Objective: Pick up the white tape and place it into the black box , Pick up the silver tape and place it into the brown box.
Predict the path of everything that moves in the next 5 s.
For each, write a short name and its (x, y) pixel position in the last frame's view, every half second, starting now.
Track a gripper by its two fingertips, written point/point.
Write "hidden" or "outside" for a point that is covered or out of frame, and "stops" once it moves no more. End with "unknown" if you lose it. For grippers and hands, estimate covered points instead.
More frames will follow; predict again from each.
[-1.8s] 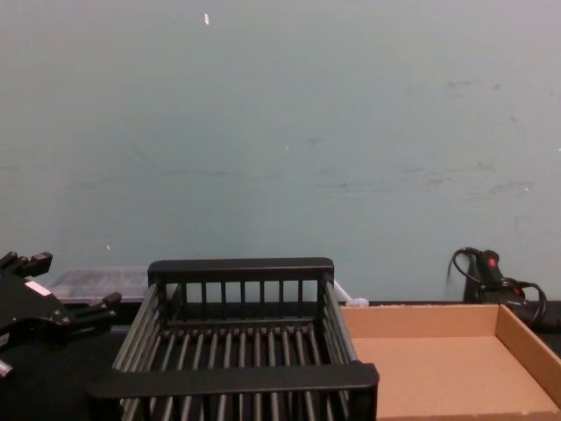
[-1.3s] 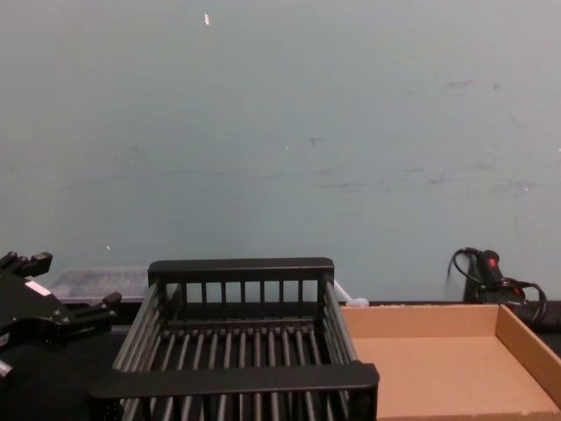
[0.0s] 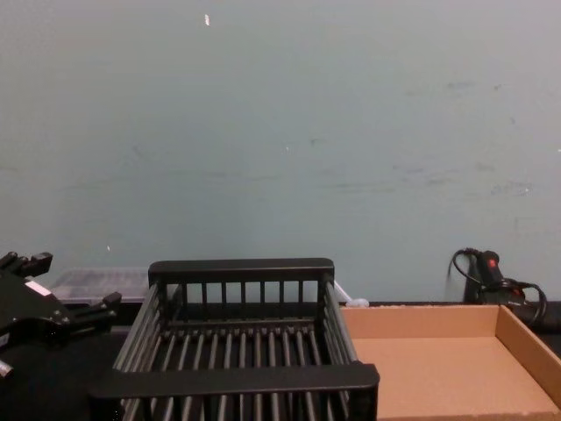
silver tape roll: hidden hidden hidden hidden hidden hidden (550, 359) (523, 344) (512, 353) (514, 388) (514, 388)
right gripper: outside outside outside outside outside outside outside (515, 322)/(524, 312) (515, 322)/(529, 312) (507, 326)/(551, 308) (497, 332)/(553, 306)

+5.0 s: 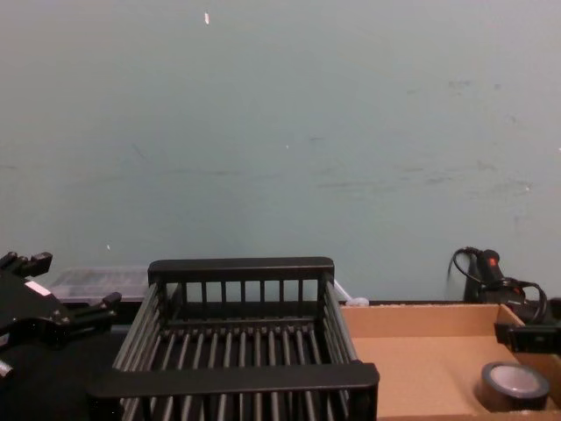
right gripper: (497, 332)/(553, 306) (496, 321)/(553, 294) (499, 367)/(559, 341) (518, 397)/(559, 380) outside outside outside outside outside outside outside

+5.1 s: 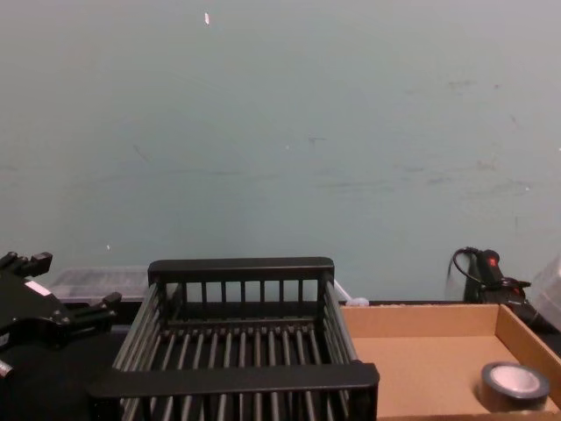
white tape roll: hidden hidden hidden hidden hidden hidden hidden (468, 357) (411, 310) (371, 305) (330, 299)
right gripper: outside outside outside outside outside outside (509, 387)/(520, 378) (471, 326)/(482, 315) (418, 283)/(427, 275) (379, 278)/(388, 269) (340, 272)/(349, 263)

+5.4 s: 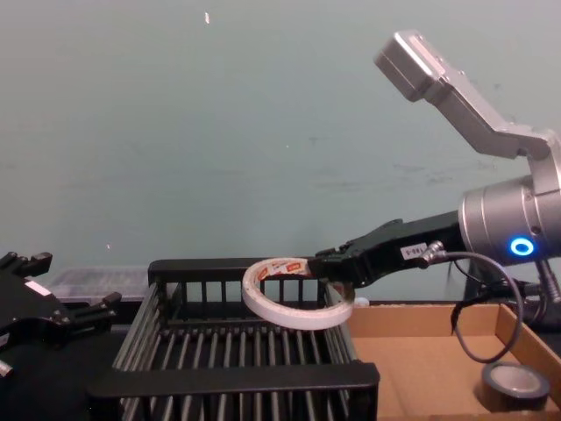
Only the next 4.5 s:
white tape roll: (298, 294) (294, 328) (291, 361) (288, 389) stops
right gripper: (309, 268)/(318, 259) (308, 266)/(331, 248) (307, 264)/(343, 238) (322, 261)/(372, 228) (404, 254)/(464, 219) (458, 299)/(525, 264) (477, 322)/(547, 287) stops

